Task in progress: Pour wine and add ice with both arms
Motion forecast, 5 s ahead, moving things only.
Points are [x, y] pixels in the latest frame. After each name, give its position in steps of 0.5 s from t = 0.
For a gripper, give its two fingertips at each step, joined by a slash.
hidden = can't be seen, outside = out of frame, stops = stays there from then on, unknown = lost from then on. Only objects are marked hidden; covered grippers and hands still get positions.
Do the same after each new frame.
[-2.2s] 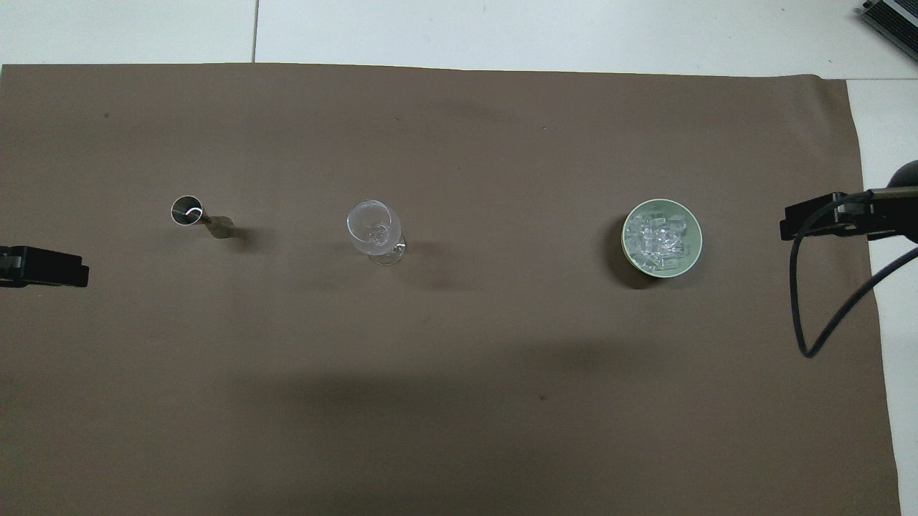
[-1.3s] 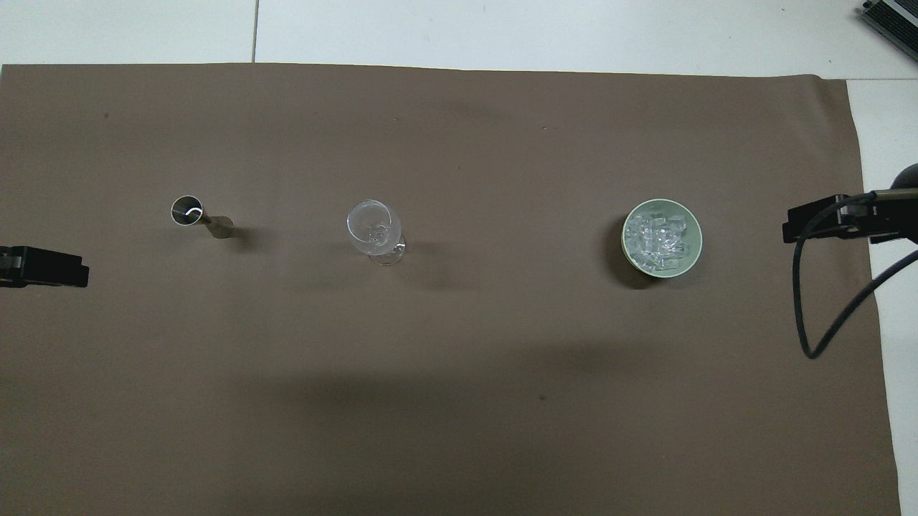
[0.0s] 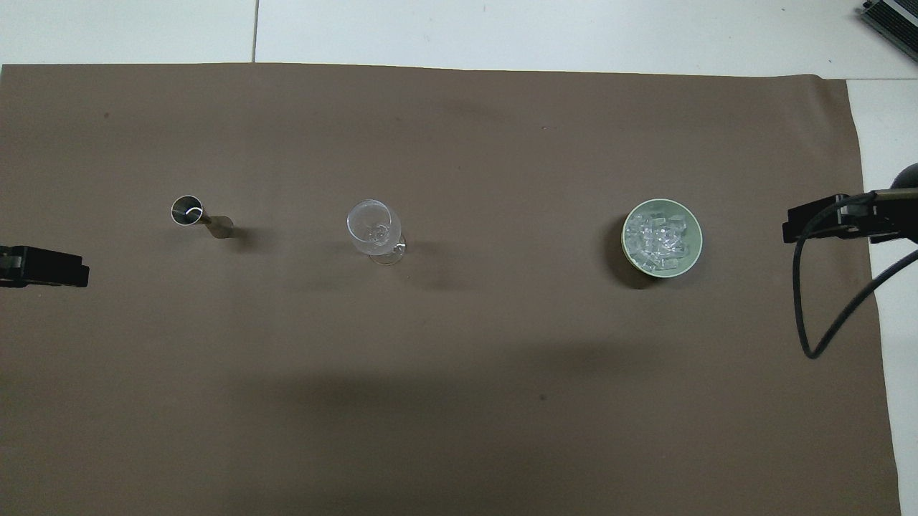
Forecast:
robot's left gripper: [79, 278]/outside [55, 267]/outside [30, 260]/outside [59, 257]/outside [83, 252]/outside [82, 248]/[2, 238] [43, 248]/outside [50, 243]/[18, 206] [73, 236]/[62, 184] [113, 252]/[112, 203] [160, 250]/[159, 202]

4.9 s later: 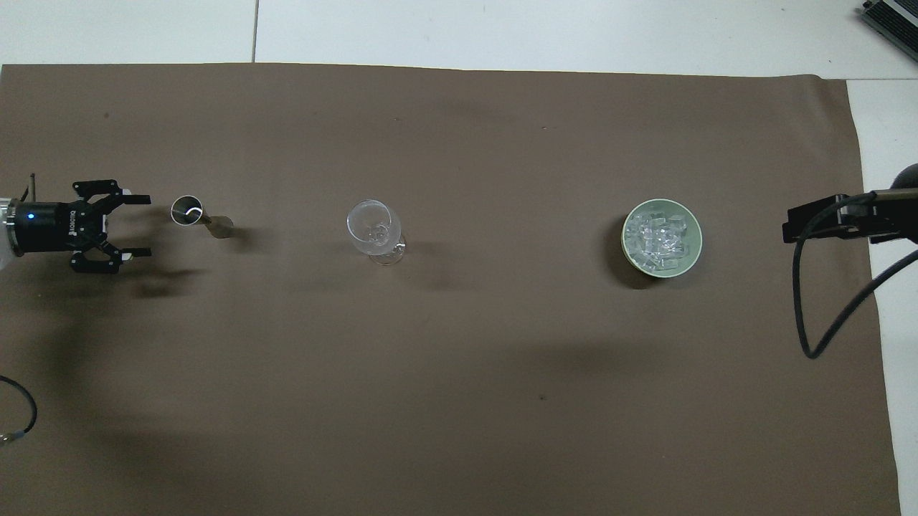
metal jigger: [199, 216] [199, 216] [199, 216] [199, 216] [199, 216] [198, 216] [190, 211] [197, 191] [243, 179] [273, 182] [280, 182]
robot's left gripper: [151, 251]/[150, 203] [182, 248]/[180, 200] [202, 244]/[201, 196] [214, 242]/[213, 201] [218, 234]/[218, 210] [218, 227]/[218, 216] [208, 222]/[208, 210] [202, 198]/[203, 184] [274, 195]/[276, 181] [284, 194]/[285, 180] [306, 196]/[307, 182]

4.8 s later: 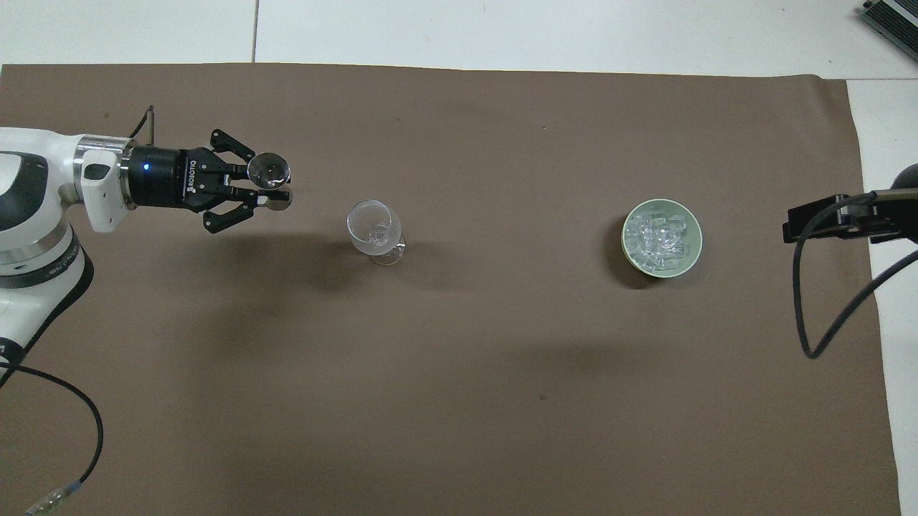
metal jigger: [273, 179] [292, 187] [296, 193] [293, 195] [310, 199] [323, 202] [330, 205] [329, 209] [331, 208] stops
robot's left gripper: [296, 194]/[297, 180] [310, 204]/[311, 190] [306, 211]/[308, 198] [305, 213]/[306, 200] [323, 220]/[324, 207] stops

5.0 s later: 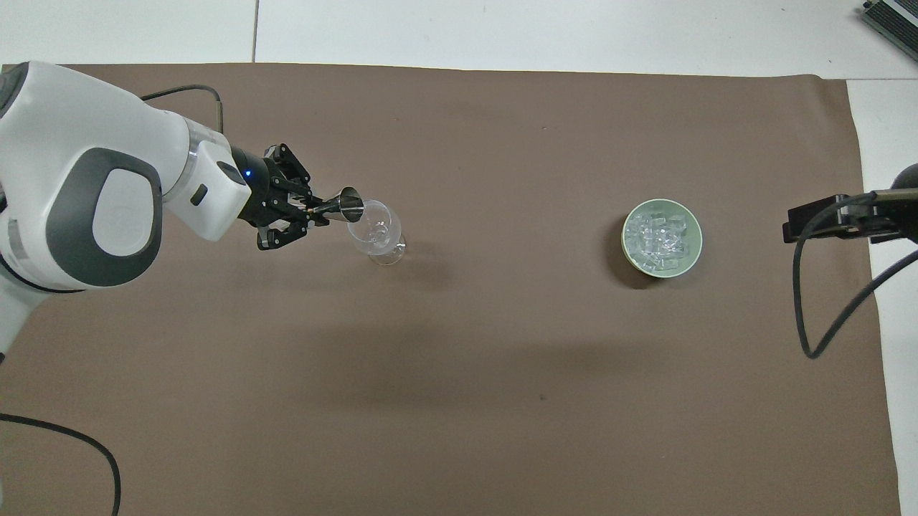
metal jigger: [337, 208] [336, 211] [334, 212] [332, 210] [334, 208] [338, 207] [336, 206] [329, 201] [288, 179] [234, 194] [174, 227]
robot's left gripper: [325, 222]/[326, 209] [321, 224]/[322, 211] [321, 225]/[321, 211] [321, 223]/[321, 209] [312, 216]/[311, 202] [317, 217]/[316, 203] [316, 216]/[315, 202] [305, 209]/[303, 195] [271, 193]/[270, 179] [237, 210]/[238, 196] [191, 243]/[193, 231]

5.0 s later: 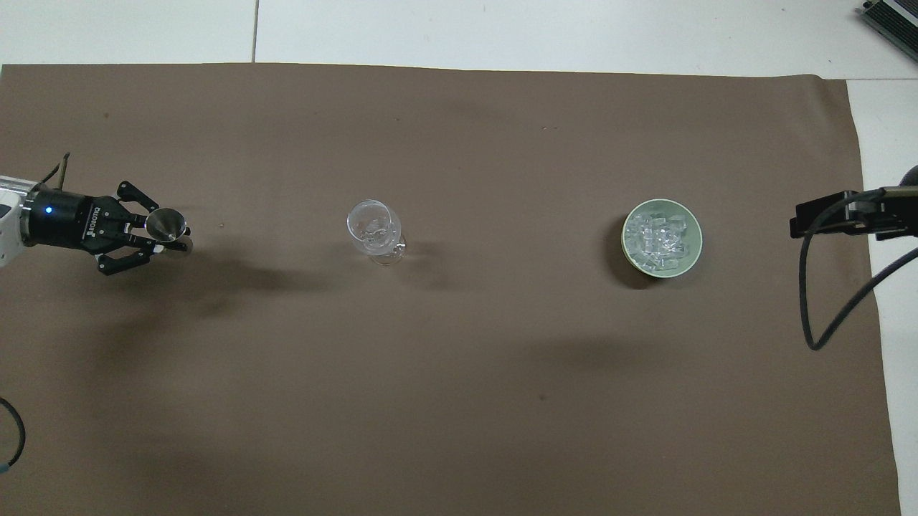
metal jigger: [171, 229] [179, 241] [186, 249] stops
robot's left gripper: [188, 245]/[191, 233] [187, 256]/[189, 244] [206, 262]/[208, 251] [208, 262]/[209, 250] [205, 259]/[206, 248] [204, 259]/[206, 248] [204, 263]/[206, 244] [180, 270]/[186, 226] [116, 259]/[121, 209] [70, 240]/[75, 186] [77, 214]/[76, 159]
robot's right gripper: [878, 232]/[797, 230] [829, 212]/[755, 212] [751, 218]/[690, 220] [702, 236]/[649, 243] [700, 237]/[651, 245] [694, 240]/[655, 246] [686, 240]/[662, 243] [682, 240]/[666, 242] [691, 219]/[678, 220] [676, 181]/[660, 181] [568, 180]/[554, 174]

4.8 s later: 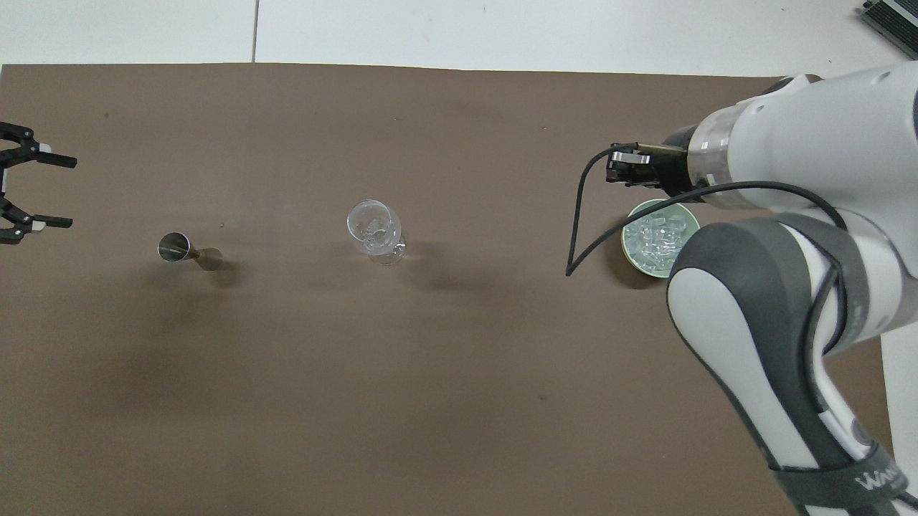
robot's left gripper: [70, 222]/[73, 166] [87, 209]/[76, 154] [97, 207]/[64, 164] [59, 209]/outside [41, 234]/outside [50, 258]/outside [56, 257]/outside [90, 253]/[6, 253] [103, 252]/[22, 250] [85, 248]/[3, 249] [87, 246]/[4, 246]
robot's right gripper: [619, 178]/[605, 175] [451, 204]/[437, 195] [385, 220]/[372, 212] [374, 234]/[361, 226] [376, 232]/[363, 224] [380, 232]/[362, 222] [391, 230]/[361, 215] [467, 216]/[409, 183] [561, 216]/[499, 184] [642, 223]/[576, 204] [743, 205]/[675, 202]

